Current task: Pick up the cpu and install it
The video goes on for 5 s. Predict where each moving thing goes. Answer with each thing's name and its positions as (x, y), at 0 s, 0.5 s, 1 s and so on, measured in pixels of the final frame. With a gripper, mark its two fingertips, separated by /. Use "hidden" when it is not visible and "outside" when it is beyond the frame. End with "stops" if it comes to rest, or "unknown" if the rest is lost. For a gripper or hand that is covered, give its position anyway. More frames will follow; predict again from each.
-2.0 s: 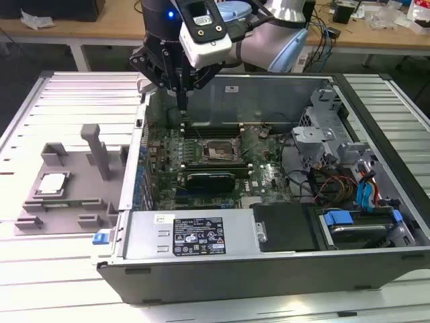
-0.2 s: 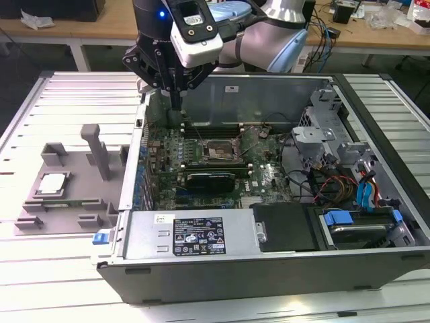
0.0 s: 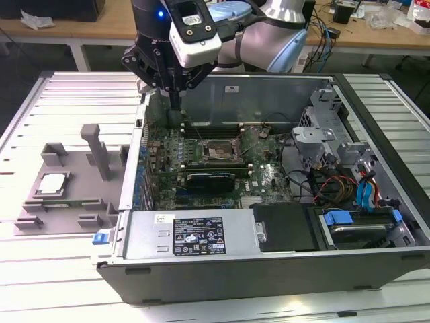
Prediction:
gripper: (178, 112)/(178, 112) (175, 112)/(175, 112) (173, 112)/(173, 112) (171, 112)/(171, 112) (169, 112)/(169, 112) (166, 112)/(165, 112) (162, 112)/(162, 112) (160, 112)/(159, 112) (155, 112)/(155, 112) (150, 112)/(150, 112) (146, 112)/(146, 112)

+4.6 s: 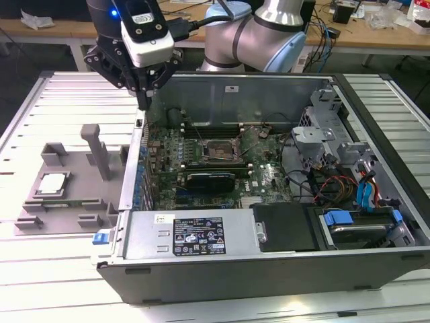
gripper: (149, 112)/(149, 112) (146, 112)/(145, 112) (140, 112)/(140, 112) (134, 112)/(134, 112) (126, 112)/(125, 112) (119, 112)/(118, 112) (113, 112)/(112, 112) (107, 112)/(107, 112) (97, 112)/(97, 112) (89, 112)/(88, 112) (73, 112)/(73, 112)

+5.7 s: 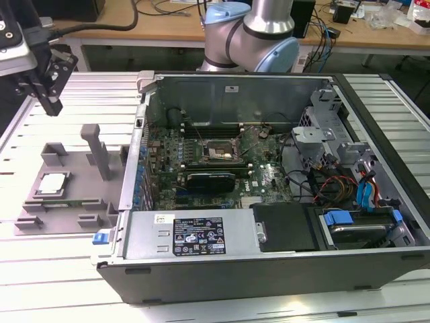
gripper: (62, 118)/(61, 118) (59, 123)/(58, 123) (56, 129)/(56, 129) (54, 134)/(54, 134) (54, 139)/(54, 139) (54, 140)/(54, 140) (54, 140)/(54, 140) (53, 140)/(53, 140) (52, 141)/(51, 141) (50, 142)/(49, 142) (48, 143)/(47, 143)

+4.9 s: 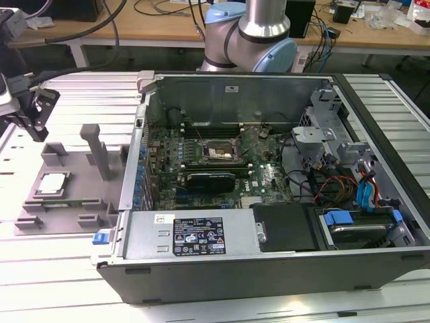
gripper: (48, 143)/(48, 143) (46, 143)/(45, 143) (43, 145)/(43, 145) (41, 148)/(41, 148) (43, 154)/(42, 154) (45, 159)/(44, 159) (45, 161)/(45, 161) (46, 163)/(46, 163) (47, 165)/(47, 165) (47, 167)/(47, 167) (47, 172)/(47, 172)

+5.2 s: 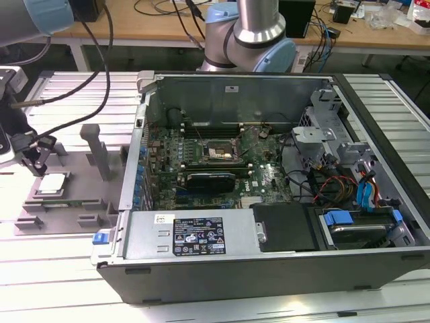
gripper: (47, 174)/(47, 174) (50, 180)/(50, 180) (52, 182)/(51, 182) (56, 182)/(47, 182) (61, 181)/(41, 181) (65, 181)/(38, 181) (67, 184)/(39, 184) (69, 185)/(42, 186) (70, 184)/(42, 186) stops

